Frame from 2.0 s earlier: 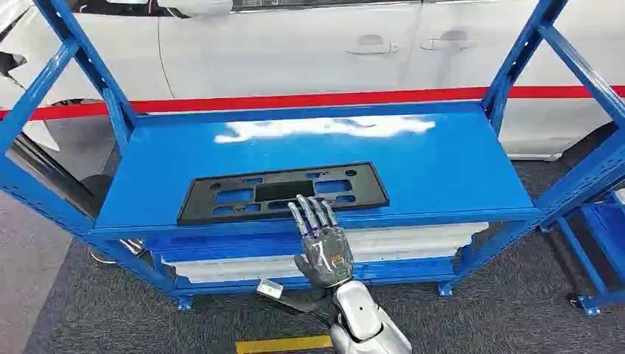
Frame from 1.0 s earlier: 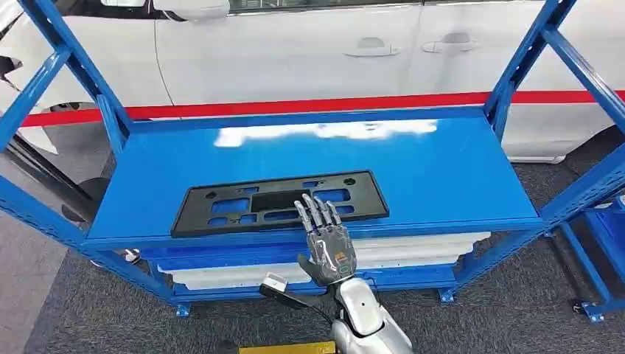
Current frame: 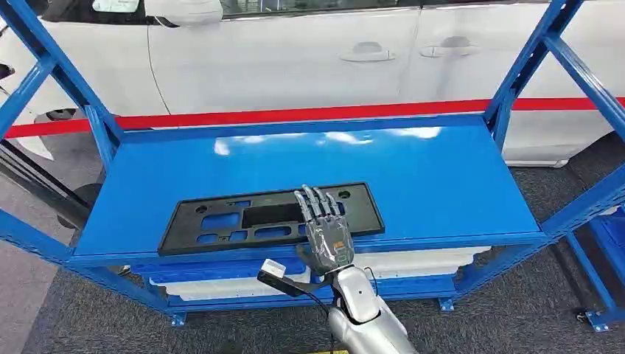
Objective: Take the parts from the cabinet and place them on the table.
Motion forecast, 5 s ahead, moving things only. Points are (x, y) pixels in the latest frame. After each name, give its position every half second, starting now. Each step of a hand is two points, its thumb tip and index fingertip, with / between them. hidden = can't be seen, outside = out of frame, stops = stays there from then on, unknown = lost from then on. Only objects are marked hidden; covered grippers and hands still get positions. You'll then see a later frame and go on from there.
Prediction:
black license plate holder: (272, 218) (275, 217) (278, 216) (281, 215) (225, 188) (233, 203) (282, 246) (332, 288) (316, 313) (313, 312) (312, 309)
five-fingered robot hand: (299, 246)/(297, 192) (303, 242)/(300, 196) (307, 237)/(304, 201) (311, 233)/(308, 205) (301, 224)/(296, 203) (309, 234)/(303, 214) (329, 256)/(323, 235) (348, 278)/(342, 256) (342, 306)/(336, 287) stops

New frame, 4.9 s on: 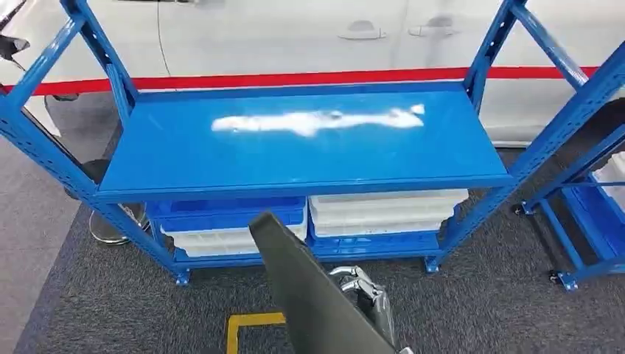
black license plate holder: (316, 309) (293, 307) (291, 304) (333, 299) (351, 308) (348, 313) (343, 314) (353, 313) stops
five-fingered robot hand: (346, 307)/(340, 288) (334, 309)/(328, 290) (333, 310)/(325, 289) (353, 308)/(344, 284) outside outside outside outside outside outside outside

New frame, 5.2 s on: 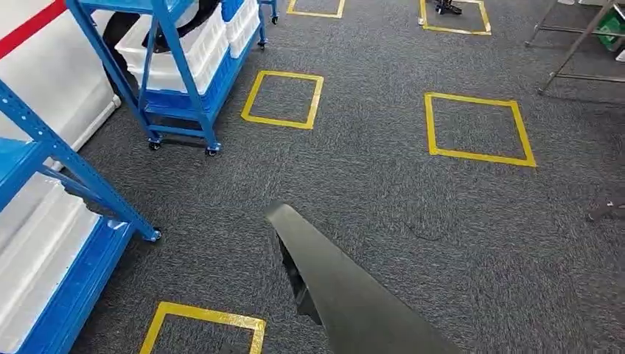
black license plate holder: (352, 313) (350, 313) (350, 313) (344, 313) (338, 313) (326, 312) (285, 306) (288, 301) (273, 308) (276, 294) (242, 305)
robot's right hand: (336, 299) (335, 299) (335, 298) (333, 298) (333, 298) (329, 296) (324, 284) (328, 279) (330, 279) stops

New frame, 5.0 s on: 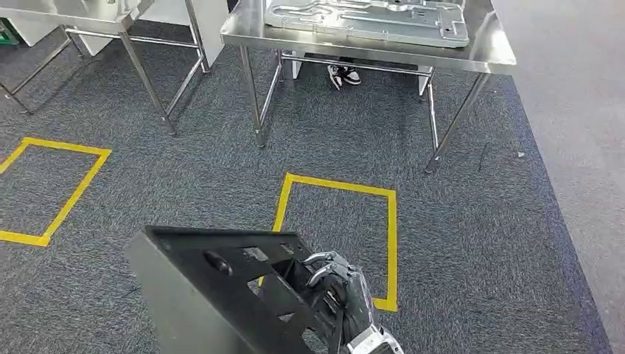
black license plate holder: (242, 305) (244, 291) (236, 284) (254, 266) (250, 256) (306, 229) (328, 221) (347, 215) (351, 213) (355, 211) (356, 210)
five-fingered robot hand: (321, 304)/(310, 284) (325, 298)/(314, 277) (329, 293)/(317, 273) (339, 286)/(327, 264) (347, 283)/(332, 261) (371, 271)/(361, 247) (377, 256)/(368, 232) (382, 244)/(375, 220) (385, 242)/(377, 218) stops

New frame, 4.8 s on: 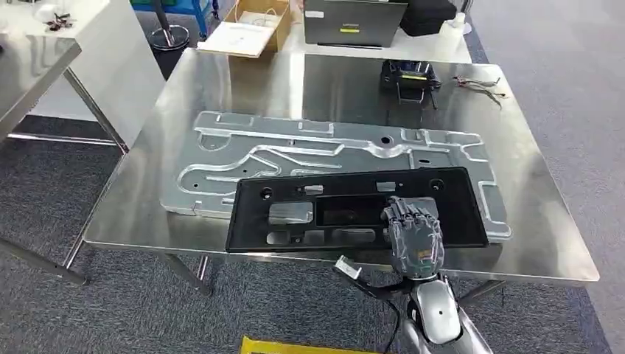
black license plate holder: (357, 210) (355, 211) (353, 211) (353, 217) (360, 221) (357, 212) (356, 199) (364, 172) (363, 144) (356, 119) (345, 99)
five-fingered robot hand: (389, 240)/(382, 216) (387, 240)/(380, 216) (385, 240)/(379, 216) (386, 242)/(379, 218) (379, 240)/(383, 189) (382, 241)/(385, 185) (383, 242)/(386, 182) (378, 243)/(382, 185) (374, 243)/(379, 190) (369, 247)/(376, 197) (366, 253)/(375, 202)

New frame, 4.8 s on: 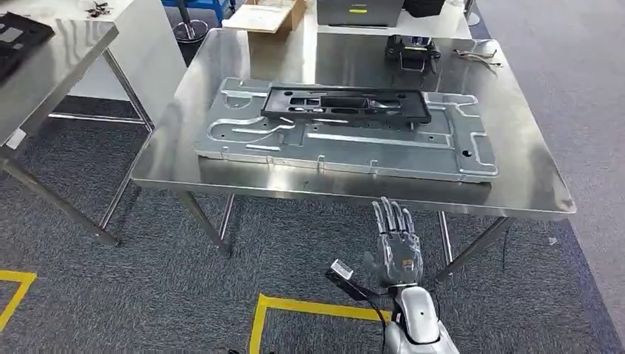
black license plate holder: (346, 106) (343, 89) (341, 73) (345, 57) (375, 47) (428, 50) (484, 61) (545, 77) (596, 97) hidden hidden
robot's right hand: (383, 221) (380, 256) (411, 352) outside outside outside outside outside outside outside outside

